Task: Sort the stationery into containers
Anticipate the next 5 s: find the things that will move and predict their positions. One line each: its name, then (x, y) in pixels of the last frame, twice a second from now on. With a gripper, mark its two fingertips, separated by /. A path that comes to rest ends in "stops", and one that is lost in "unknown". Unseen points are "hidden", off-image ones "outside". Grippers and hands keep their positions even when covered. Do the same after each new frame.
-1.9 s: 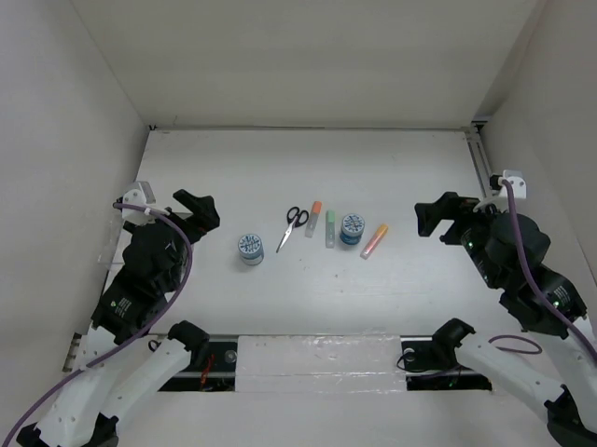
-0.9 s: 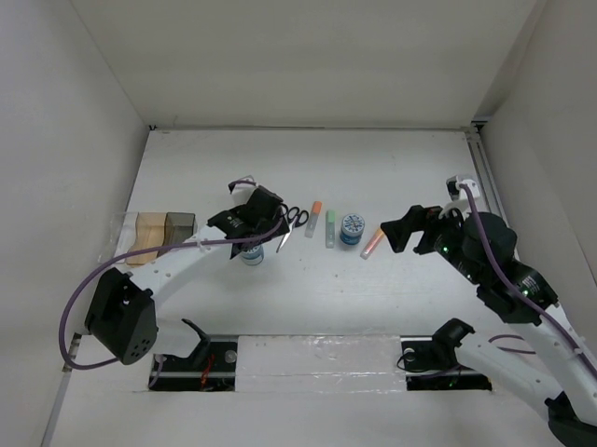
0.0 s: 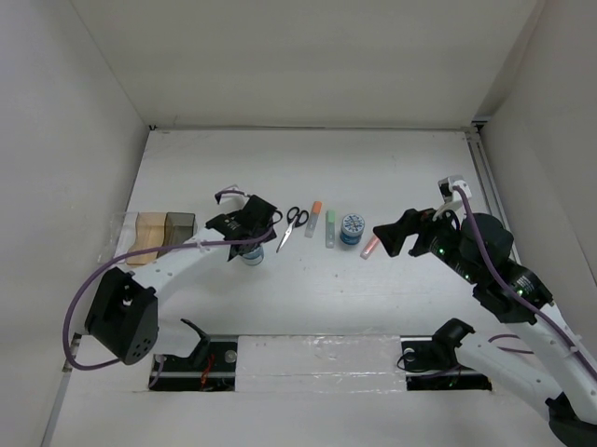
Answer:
blue-lidded round jar: (251, 250) (251, 250) (251, 250) (254, 231) (222, 201) (174, 189) (153, 202) (145, 214) (148, 220) (151, 222) (152, 226)
robot's left gripper: (231, 248)/(262, 233) (235, 252)/(263, 240) (241, 249)/(259, 241) (241, 240)/(260, 232) (215, 192)/(233, 180) (156, 190)/(169, 172) (142, 206)/(153, 187) (130, 220)/(139, 201) (138, 225)/(147, 207) (141, 228)/(150, 211) (144, 229)/(155, 209)

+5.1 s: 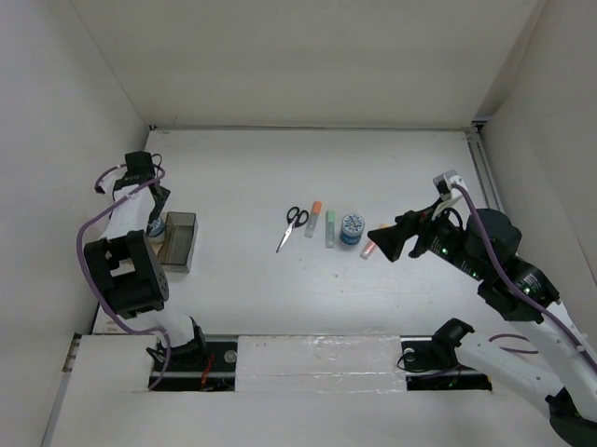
robot's left gripper: (145, 230)/(157, 206) (146, 219)/(163, 190) (288, 201)/(324, 198) (315, 210)/(349, 214) (329, 214)/(361, 221) (335, 217)/(367, 225) (336, 220)/(365, 227) (343, 221)/(361, 226) (343, 222)/(362, 227) (288, 181)/(308, 178) (141, 222)/(151, 202)
robot's right gripper: (368, 232)/(394, 218) (370, 230)/(397, 217) (408, 197)/(446, 196) (443, 205)/(482, 206) (424, 211)/(462, 208) (418, 212)/(456, 207) (414, 213)/(451, 208) (410, 214)/(447, 208) (410, 215)/(447, 208) (405, 217)/(441, 209) (393, 219)/(427, 207)

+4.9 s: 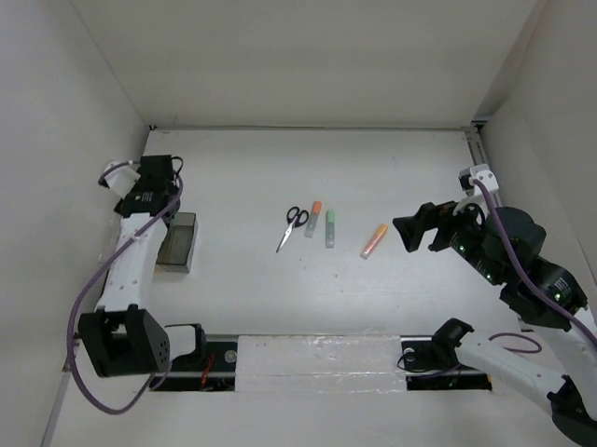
robot's left gripper: (149, 215)/(160, 196) (136, 247)/(143, 226) (123, 250)/(127, 229) (130, 246)/(134, 225) (133, 250)/(138, 230) (133, 253)/(137, 233) (134, 259)/(141, 226) (145, 222)/(161, 188) (297, 198)/(333, 195) (281, 194)/(313, 191) (264, 196)/(295, 191)
robot's right gripper: (395, 218)/(430, 207) (392, 224)/(425, 211) (387, 227)/(419, 213) (386, 227)/(418, 213) (383, 228)/(416, 214) (385, 230)/(417, 216) (386, 230)/(418, 216) (384, 228)/(417, 214) (412, 209)/(449, 201) (420, 210)/(457, 204) (404, 217)/(440, 209)

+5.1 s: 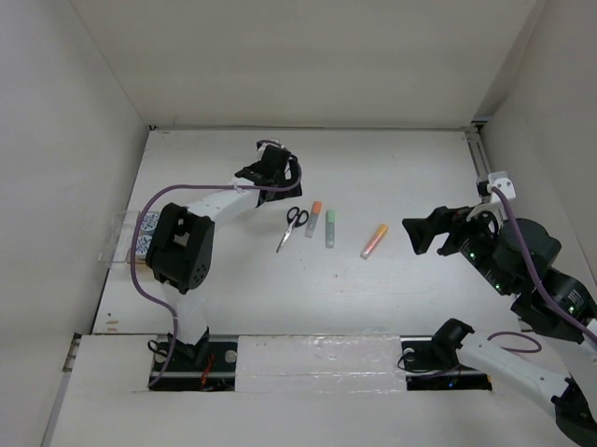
grey highlighter with orange cap: (313, 219) (313, 219) (313, 219) (313, 219) (313, 219) (312, 219) (308, 214) (297, 184) (271, 157) (200, 157) (169, 176)
robot's left gripper: (264, 195)/(295, 191) (284, 195)/(316, 195) (300, 200)/(329, 203) (297, 208)/(324, 212) (306, 199)/(328, 204) (305, 203)/(322, 207) (313, 205)/(316, 205) (314, 203)/(318, 204) (269, 132)/(273, 131) (175, 145)/(180, 142) (145, 163)/(150, 160)
robot's right gripper: (405, 218)/(440, 209) (404, 218)/(440, 210) (404, 219)/(439, 210) (403, 219)/(438, 210) (403, 219)/(438, 210) (401, 221)/(436, 211) (400, 221)/(435, 211) (399, 221)/(434, 211) (398, 220)/(432, 210) (381, 218)/(412, 203) (367, 222)/(396, 204)

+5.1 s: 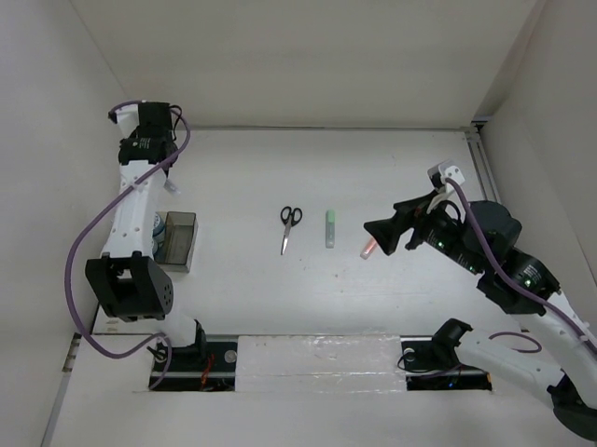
grey highlighter with orange cap: (162, 181) (155, 196) (149, 208) hidden hidden hidden hidden hidden hidden hidden hidden
robot's left gripper: (148, 168)/(152, 165) (128, 215)/(130, 211) (131, 213)/(130, 208) (120, 227)/(119, 222) (104, 219)/(103, 214) (100, 225)/(98, 220) (97, 228)/(95, 223) (89, 228)/(88, 223) (89, 225)/(87, 220) (98, 227)/(96, 222) (102, 234)/(100, 230)
robot's right gripper: (365, 222)/(393, 205) (357, 224)/(384, 205) (358, 226)/(385, 207) (355, 227)/(381, 208) (353, 230)/(378, 211) (351, 232)/(375, 212) (350, 235)/(373, 215) (347, 238)/(370, 217) (343, 241)/(365, 220) (340, 244)/(360, 222) (335, 252)/(352, 228)

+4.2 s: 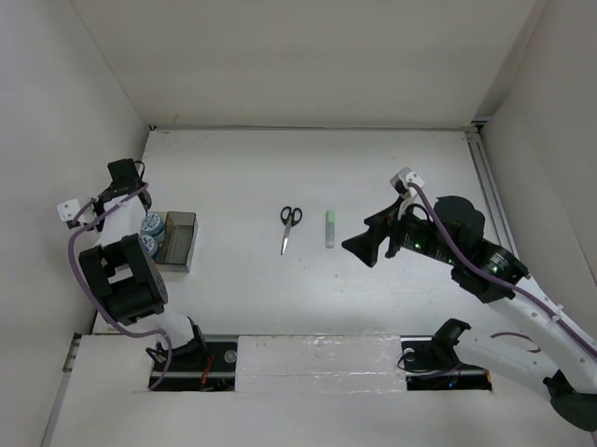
robot's left gripper: (94, 222)/(92, 218) (99, 229)/(97, 225) (103, 236)/(101, 231) (88, 205)/(87, 200) (105, 156)/(109, 153) (121, 175)/(126, 173) (152, 192)/(157, 192) (139, 207)/(144, 207) (118, 215)/(123, 216) (127, 221)/(132, 222) (127, 220)/(132, 220)
robot's right gripper: (343, 242)/(364, 221) (337, 247)/(356, 224) (334, 253)/(351, 229) (334, 253)/(351, 229) (346, 251)/(365, 225) (351, 250)/(370, 224) (357, 236)/(382, 217) (356, 240)/(379, 222) (356, 243)/(379, 223) (355, 246)/(378, 225) (356, 252)/(376, 228)

